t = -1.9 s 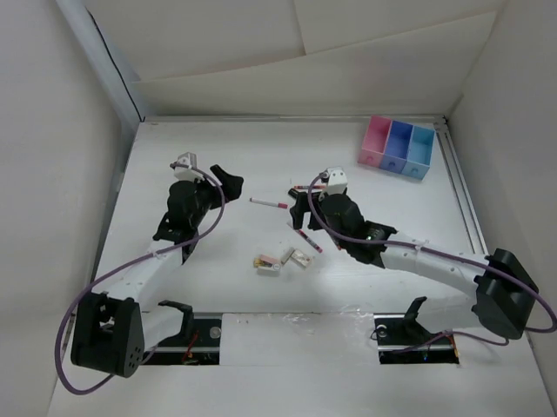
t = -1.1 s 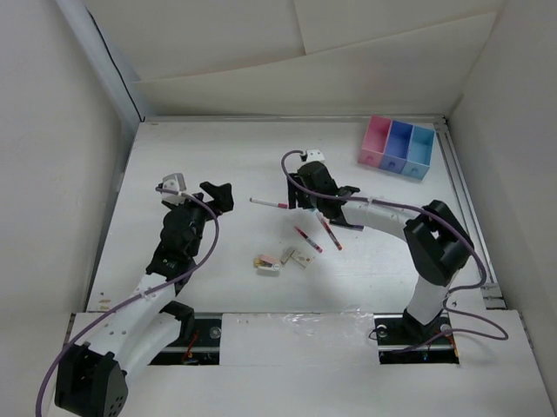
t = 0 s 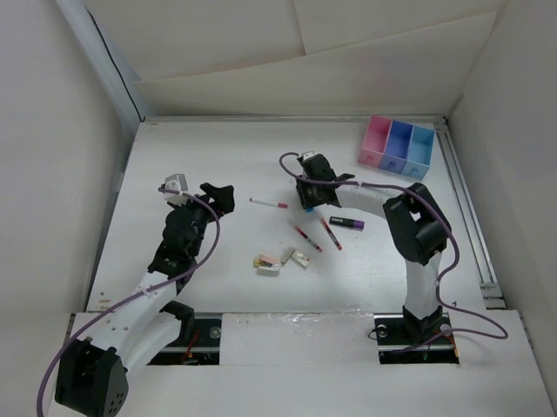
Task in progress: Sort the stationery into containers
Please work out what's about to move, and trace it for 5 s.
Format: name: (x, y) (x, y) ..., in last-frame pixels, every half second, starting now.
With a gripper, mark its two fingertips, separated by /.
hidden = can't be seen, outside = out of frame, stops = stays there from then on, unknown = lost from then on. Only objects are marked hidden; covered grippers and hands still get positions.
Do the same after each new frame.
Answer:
black highlighter with blue cap: (305, 198) (306, 182) (361, 139) (377, 131) hidden (380, 142) stops
robot's left gripper: (207, 193)/(229, 186) (206, 193)/(228, 186) (221, 198)/(242, 193) (225, 198)/(245, 195) (225, 198)/(246, 194) (224, 196)/(245, 193) stops
robot's right gripper: (302, 203)/(309, 201) (305, 187)/(312, 186) (371, 128)/(378, 131) (375, 128)/(389, 134) (362, 154)/(364, 155) (340, 215)/(369, 217) (339, 224)/(367, 225) (338, 213)/(365, 214) (335, 215)/(364, 215) (335, 221)/(363, 221) (335, 212)/(355, 213)

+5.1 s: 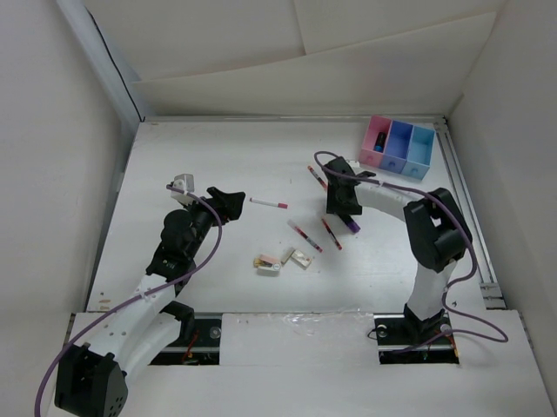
black highlighter with purple cap: (347, 220) (343, 222) (352, 203) (376, 131) (381, 137) (370, 141) stops
orange pen: (320, 181) (320, 181) (320, 181) (320, 181) (320, 181) (320, 181) (320, 181) (320, 181) (323, 178) (327, 172) (371, 144)
robot's right gripper: (335, 212)/(351, 213) (337, 217)/(350, 218) (345, 211)/(352, 212) (379, 114)/(385, 117) (382, 127)/(388, 130) (378, 129)/(385, 133) (313, 179)/(327, 180) (320, 189)/(334, 189) (324, 188)/(325, 188) (328, 185)/(328, 185) (394, 141)/(394, 141)

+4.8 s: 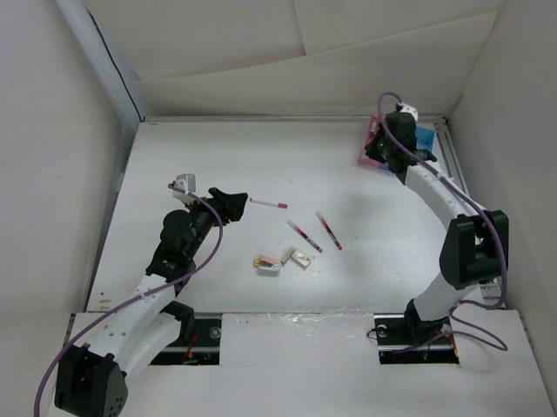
orange pen: (371, 144) hidden (393, 145) (394, 146) (394, 146) (394, 146) hidden (394, 146) stops
red pen: (329, 231) (329, 231) (329, 231) (329, 231) (329, 231) (327, 230) (373, 159) (394, 147) stops
robot's right gripper: (368, 148)/(368, 148) (399, 147)/(399, 147) (398, 138)/(407, 144) (350, 178)/(350, 178) (324, 225)/(339, 225) (327, 228)/(327, 228) (378, 147)/(378, 147) (406, 131)/(406, 131) (398, 131)/(408, 138) (349, 155)/(349, 155) (303, 238)/(319, 233)

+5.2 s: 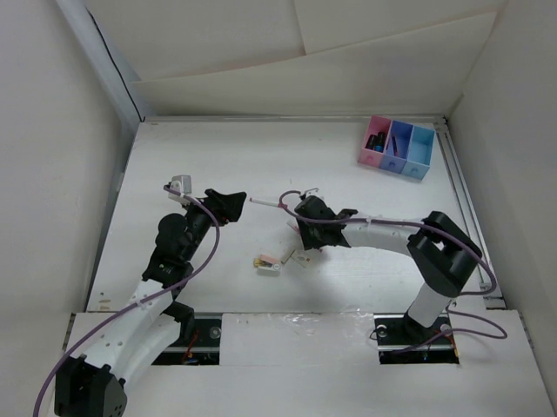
pink pen: (305, 236) (311, 228) (378, 143) (394, 142) (396, 146) hidden (397, 147) stops
white marker with pink cap: (268, 203) (268, 203) (268, 203) (268, 203) (268, 203) (268, 203) (268, 203) (268, 203) (272, 199) (281, 189) (330, 158)
robot's left gripper: (222, 194)/(243, 192) (222, 194)/(243, 192) (222, 194)/(243, 192) (223, 194)/(243, 192) (223, 194)/(243, 193) (221, 194)/(241, 192) (209, 192)/(229, 189) (201, 194)/(221, 188) stops
robot's right gripper: (306, 243)/(318, 239) (314, 232)/(314, 232) (380, 142)/(380, 142) (400, 138)/(400, 138) (398, 136)/(406, 141) (334, 141)/(334, 141) (279, 190)/(296, 183) (273, 207)/(287, 199) (279, 202)/(280, 202) (281, 209)/(281, 209) (331, 155)/(331, 155)

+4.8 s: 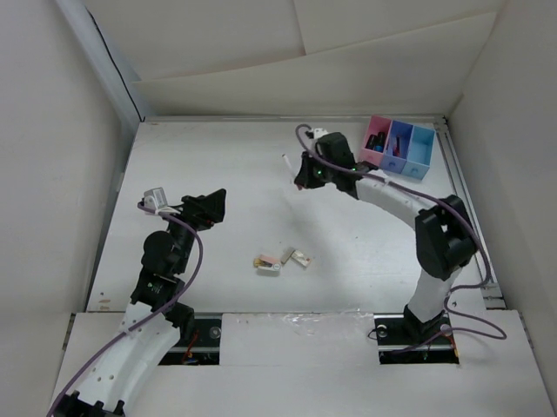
white marker with pink cap: (292, 172) (394, 135) (393, 137) (391, 138) (391, 147) (391, 149) (391, 149) (391, 149) hidden (391, 149) (391, 149)
robot's left gripper: (202, 195)/(222, 189) (207, 196)/(227, 190) (207, 196)/(227, 191) (207, 196)/(227, 191) (207, 196)/(227, 191) (207, 196)/(227, 190) (207, 196)/(227, 190) (207, 196)/(227, 190) (209, 196)/(229, 191) stops
robot's right gripper: (297, 180)/(298, 180) (401, 136)/(401, 136) (401, 141)/(404, 142) (398, 139)/(405, 143) (314, 193)/(314, 193) (293, 257)/(316, 246) (298, 267)/(315, 258) (300, 260)/(308, 256) (327, 200)/(336, 200) (399, 147)/(408, 151) (421, 148)/(429, 153)

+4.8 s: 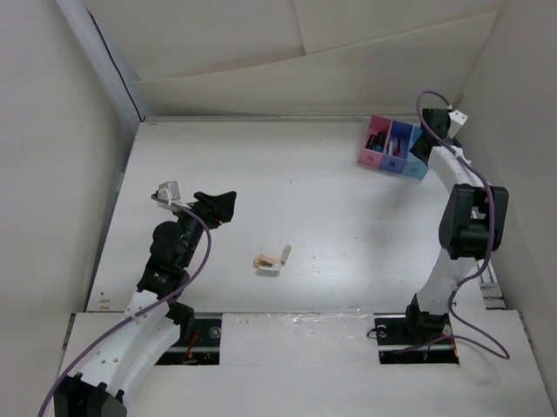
pink and white mini stapler: (269, 263) (269, 263) (269, 263) (269, 263) (268, 265) hidden hidden hidden hidden (417, 157) (417, 158)
robot's left gripper: (212, 196)/(232, 191) (213, 195)/(233, 191) (212, 195)/(232, 190) (209, 195)/(229, 190) (195, 201)/(215, 191) (193, 201)/(213, 191) (195, 201)/(215, 191) (209, 200)/(229, 192) (214, 199)/(234, 194) stops
robot's right gripper: (421, 152)/(428, 157) (416, 144)/(430, 153) (322, 170)/(322, 170) (270, 256)/(289, 238) (263, 272)/(277, 254) (269, 269)/(275, 261) (267, 256)/(275, 248) (343, 159)/(355, 160) (418, 140)/(428, 146) (420, 145)/(431, 153) (421, 148)/(424, 150)

